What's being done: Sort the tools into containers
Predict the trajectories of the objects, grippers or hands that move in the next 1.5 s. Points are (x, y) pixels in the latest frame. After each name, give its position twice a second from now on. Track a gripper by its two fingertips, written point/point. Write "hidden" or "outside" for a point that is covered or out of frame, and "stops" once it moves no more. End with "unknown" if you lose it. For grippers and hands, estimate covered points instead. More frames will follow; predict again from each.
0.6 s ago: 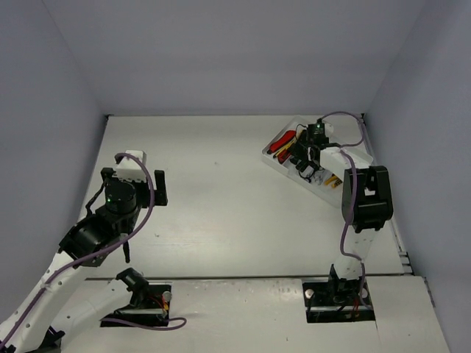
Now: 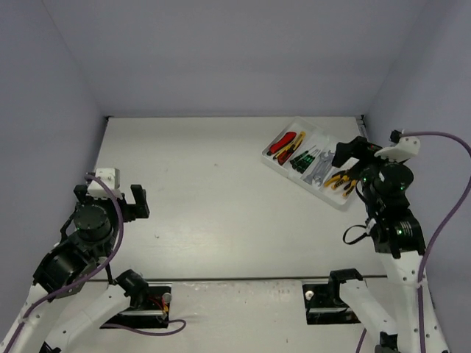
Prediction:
robot's left gripper: (113, 188)/(145, 188) (93, 202)/(126, 200) (100, 208)/(132, 206) (98, 210)/(130, 206)
robot's right gripper: (339, 143)/(364, 151) (349, 179)/(378, 188) (349, 186)/(378, 196) (348, 187)/(376, 197)

